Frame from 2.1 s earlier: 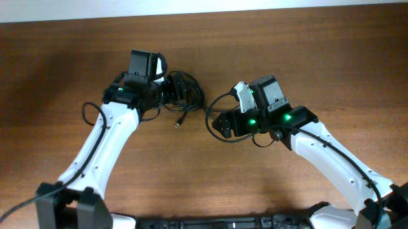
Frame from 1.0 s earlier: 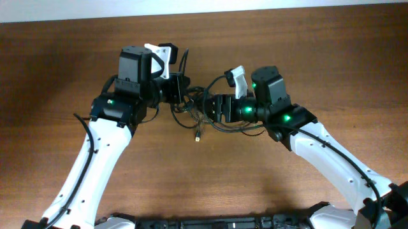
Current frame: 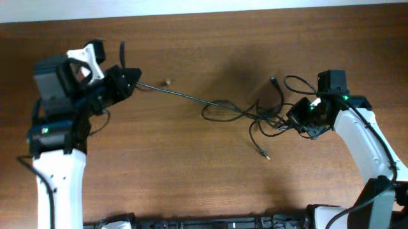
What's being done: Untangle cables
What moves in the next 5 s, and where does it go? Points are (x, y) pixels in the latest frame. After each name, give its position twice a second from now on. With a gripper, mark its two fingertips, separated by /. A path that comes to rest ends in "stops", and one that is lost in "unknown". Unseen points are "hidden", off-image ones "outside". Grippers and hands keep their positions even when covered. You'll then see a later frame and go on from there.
short black cable: (159, 87) (108, 81) (88, 82) (65, 69) hidden (18, 76) (21, 80) (25, 84) stops
long black cable: (252, 110) (251, 113) (251, 114) (251, 114) (251, 114) (251, 114) (251, 114) (251, 114) (251, 114) (251, 114) (244, 91)
black cable with slim plug: (270, 128) (264, 134) (261, 137) (261, 137) (261, 137) (261, 137) (261, 137) (261, 137) (261, 137) (261, 137) (254, 135)
robot's left gripper: (137, 71)/(137, 71) (76, 65)/(76, 65) (63, 69)/(63, 69) (31, 48)/(31, 48) outside (31, 69)/(31, 69) (1, 67)/(30, 49) (53, 89)/(72, 64) (149, 100)/(173, 86) (219, 101)/(247, 119) (217, 89)/(217, 89)
robot's right gripper: (291, 123)/(291, 123) (293, 115)/(314, 134) (292, 112)/(322, 119) (295, 127)/(326, 133) (283, 123)/(311, 134) (328, 152)/(361, 142) (320, 130)/(353, 123) (349, 114)/(395, 116) (288, 114)/(319, 110) (282, 117)/(310, 111) (279, 121)/(308, 118)

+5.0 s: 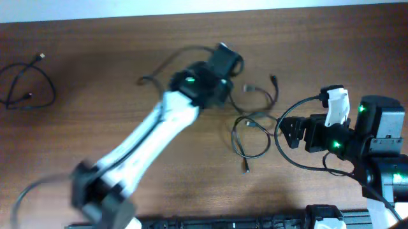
long black cable: (244, 91) (151, 69) (100, 55) (112, 52) (116, 53) (116, 53) (119, 62) (113, 69) (110, 73) stops
black cable with slim plug: (254, 135) (251, 135) (249, 135) (249, 135) (249, 135) (249, 135) (249, 135) (249, 135) (249, 135) (247, 134) (210, 107)
robot's left gripper: (217, 89)/(217, 89) (140, 12)/(140, 12) outside (75, 27)/(109, 21) (102, 40)/(135, 40) (113, 52)/(138, 45) (122, 71)/(122, 71) (88, 68)/(113, 52) (204, 110)/(235, 117) (220, 124)/(246, 129) (197, 103)/(197, 103)
robot's right gripper: (279, 121)/(308, 118) (274, 132)/(300, 132) (271, 123)/(296, 127) (271, 121)/(296, 126) (271, 122)/(296, 127) (270, 122)/(294, 129) (268, 120)/(292, 128) (268, 122)/(292, 130) (320, 136)/(358, 148) (325, 141)/(364, 155) (325, 141)/(364, 154)

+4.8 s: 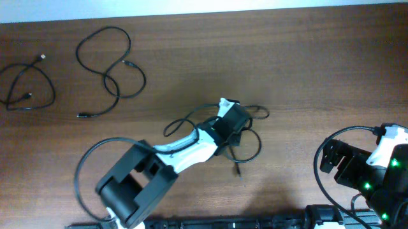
short black cable: (27, 86) (27, 86) (27, 86) (27, 84) (26, 78) (26, 71) (29, 62) hidden (28, 63) stops
black cable with slim plug: (244, 134) (162, 118) (89, 134) (35, 146) stops
robot's left gripper: (232, 127)/(232, 127) (31, 126)/(31, 126) (26, 177)/(26, 157) outside (25, 120)/(32, 103) (25, 62)/(25, 62) (8, 89)/(16, 60) (85, 43)/(127, 52) (59, 215)/(115, 215) outside (61, 205)/(116, 205)
robot's right gripper: (325, 141)/(364, 155) (326, 140)/(365, 154) (326, 140)/(365, 154) (325, 140)/(364, 154) (325, 137)/(363, 150) (323, 133)/(360, 145) (317, 137)/(354, 150) (320, 139)/(358, 153) stops

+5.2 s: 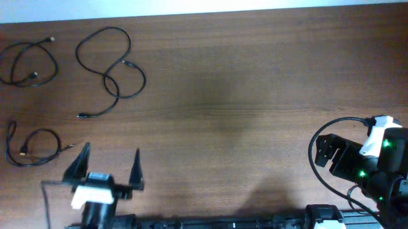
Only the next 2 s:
robot's left gripper: (91, 145)/(136, 151) (105, 130)/(141, 130) (107, 135)/(141, 134) stops
robot's right gripper: (318, 140)/(356, 153) (318, 140)/(356, 153) (318, 140)/(356, 153) (320, 143)/(358, 155) (300, 121)/(330, 124)

